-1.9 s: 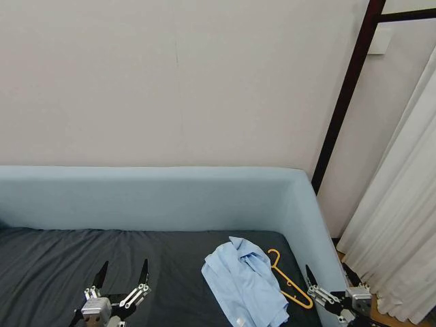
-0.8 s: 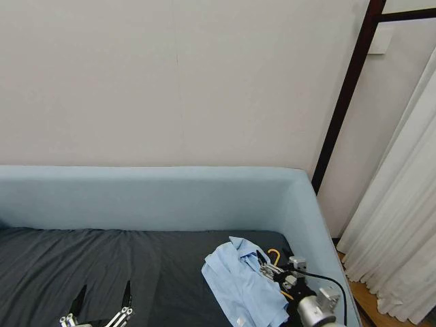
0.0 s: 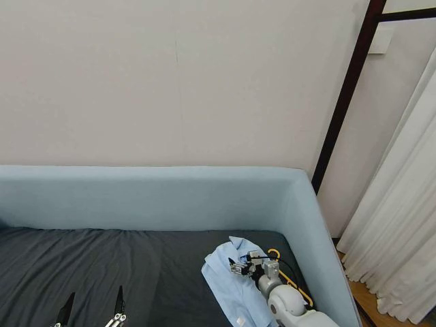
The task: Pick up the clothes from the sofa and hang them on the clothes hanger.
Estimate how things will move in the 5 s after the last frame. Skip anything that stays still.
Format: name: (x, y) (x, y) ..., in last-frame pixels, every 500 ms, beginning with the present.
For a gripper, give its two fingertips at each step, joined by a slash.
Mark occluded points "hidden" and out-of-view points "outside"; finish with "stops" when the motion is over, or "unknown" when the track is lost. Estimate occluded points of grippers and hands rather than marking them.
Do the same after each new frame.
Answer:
light blue shirt: (245, 285) (245, 285) (244, 282) (233, 263) (219, 243) (224, 258) (229, 273) (232, 283) stops
robot's left gripper: (74, 296)/(118, 289) (65, 300)/(108, 292) (67, 301)/(110, 292) (72, 298)/(114, 290) (75, 298)/(116, 290) (87, 295)/(126, 288) (84, 294)/(124, 288) (83, 297)/(122, 290) (72, 298)/(114, 291) (68, 300)/(111, 292) (66, 305)/(110, 297)
robot's right gripper: (252, 255)/(233, 258) (242, 257)/(229, 261) (236, 260)/(233, 261) (225, 228)/(225, 228) (225, 225)/(224, 225) (259, 293)/(258, 293) (288, 301)/(280, 311) (247, 262)/(226, 277) (213, 247)/(193, 260) (210, 244)/(192, 256) (214, 249)/(197, 261)

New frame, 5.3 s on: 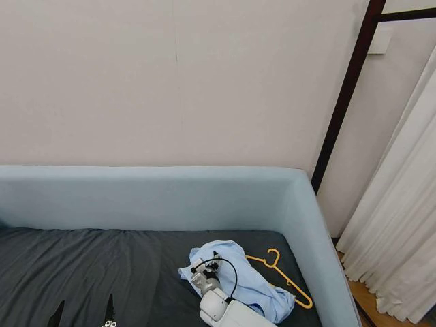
light blue shirt: (232, 283) (232, 283) (232, 283) (232, 283) (231, 282) (230, 281) (230, 280) (226, 259) (219, 250) (213, 251) (213, 252)
robot's left gripper: (63, 305)/(108, 297) (64, 304)/(108, 297) (66, 303)/(109, 296) (67, 305)/(110, 297) (65, 305)/(109, 298) (66, 305)/(110, 297) (65, 304)/(109, 295) (95, 287)/(128, 278) (108, 268)/(132, 259) (133, 249)/(151, 255) (154, 253)/(169, 265)
robot's right gripper: (215, 252)/(200, 265) (210, 254)/(196, 269) (210, 245)/(196, 260) (210, 243)/(197, 257) (214, 247)/(204, 259) (207, 249)/(204, 253) (193, 242)/(193, 242) (210, 180)/(210, 180) (196, 164)/(196, 164) (184, 174)/(184, 174) (187, 174)/(187, 174)

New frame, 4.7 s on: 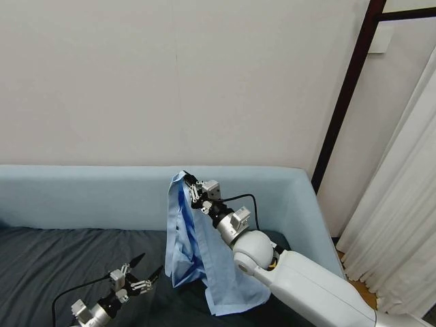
light blue shirt: (212, 252) (213, 252) (213, 253) (214, 253) (217, 252) (219, 252) (217, 247) (186, 207) (157, 170) (173, 221) (166, 208)
robot's left gripper: (146, 256)/(162, 268) (159, 255)/(172, 269) (158, 258)/(169, 274) (150, 258)/(159, 276) (167, 258)/(175, 272) (173, 266)/(175, 271) (165, 254)/(165, 254) (124, 180)/(125, 180) (92, 105)/(92, 105) (118, 122)/(118, 122) (77, 39)/(77, 39)
robot's right gripper: (185, 173)/(185, 173) (188, 173)/(188, 173) (187, 175)/(187, 175) (191, 176)/(191, 176) (192, 177)/(192, 177) (198, 173)/(197, 173) (202, 166)/(202, 166) (228, 124)/(228, 124) (260, 97)/(260, 97) (260, 183)/(260, 183) (301, 140)/(301, 140)

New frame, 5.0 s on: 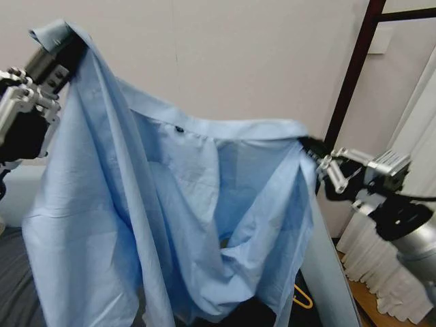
light blue shirt: (166, 208) (208, 274) (207, 280) (206, 287) (206, 292) stops
orange clothes hanger: (270, 276) (270, 276) (270, 276) (270, 276) (270, 276) (270, 276) (270, 276) (270, 276) (271, 274) (269, 256) (251, 253)
robot's left gripper: (77, 39)/(77, 39) (158, 200)/(158, 200) (164, 234)/(165, 234) (160, 237)/(160, 237) (172, 245)/(172, 245) (170, 245)/(170, 245) (165, 244)/(165, 244) (166, 241)/(166, 241) (165, 240)/(165, 240) (164, 238)/(164, 238) (163, 234)/(163, 234)
robot's right gripper: (301, 140)/(301, 140) (272, 226)/(272, 226) (239, 238)/(239, 238) (242, 238)/(241, 238) (251, 255)/(241, 261) (284, 258)/(265, 267) (286, 262)/(269, 271) (290, 269)/(275, 276) (287, 274)/(283, 276) (283, 263)/(282, 263) (268, 242)/(267, 243)

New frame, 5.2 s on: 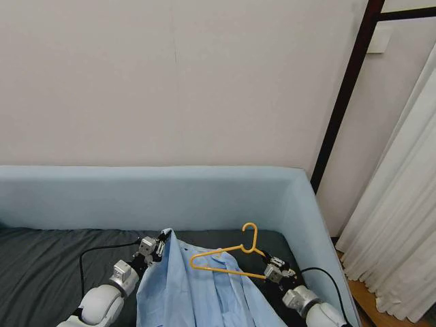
light blue shirt: (203, 290) (205, 291) (206, 292) (206, 293) (206, 293) (202, 292) (197, 289) (195, 287) (193, 287) (189, 292) (188, 297)
orange clothes hanger: (241, 259) (229, 263) (220, 266) (217, 263) (210, 262) (202, 260) (197, 256) (196, 252) (195, 251) (188, 259) (181, 265)
robot's left gripper: (167, 232)/(167, 232) (178, 234)/(178, 234) (185, 245)/(185, 245) (189, 245)/(189, 245) (196, 251)/(196, 251) (197, 254)/(197, 254) (199, 261)/(199, 262) (192, 264)/(195, 267) (169, 263)/(180, 287) (145, 253)/(152, 280) (145, 266)/(150, 291)
robot's right gripper: (264, 251)/(264, 252) (252, 260)/(251, 261) (232, 258)/(231, 259) (231, 254)/(231, 255) (225, 251)/(224, 252) (215, 252)/(215, 253) (216, 248)/(216, 249) (213, 239)/(212, 240) (216, 240)/(215, 241) (208, 249)/(207, 250) (199, 255)/(198, 256)

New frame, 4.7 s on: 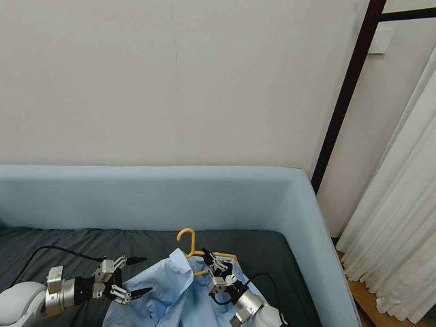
light blue shirt: (187, 295) (188, 298) (189, 300) (189, 302) (189, 302) (189, 301) (189, 301) (188, 302) (187, 303) stops
orange clothes hanger: (184, 263) (180, 267) (180, 270) (175, 275) (173, 276) (167, 274) (166, 275) (165, 277) (164, 283) (163, 285) (161, 288)
robot's left gripper: (145, 261)/(150, 287) (149, 275)/(152, 297) (154, 282)/(156, 290) (152, 292)/(152, 293) (150, 291)/(150, 292) (145, 289)/(145, 289) (142, 289)/(142, 289) (144, 289)/(144, 290) (140, 297)/(140, 298) (140, 300)/(140, 301) (139, 303)/(139, 303)
robot's right gripper: (204, 251)/(204, 252) (198, 253)/(197, 254) (198, 257)/(197, 258) (192, 259)/(192, 260) (194, 261)/(189, 269) (215, 265)/(199, 286) (240, 274)/(221, 271) (258, 275)/(238, 271) (251, 285)/(231, 289) (249, 269)/(230, 276) (242, 262)/(225, 264)

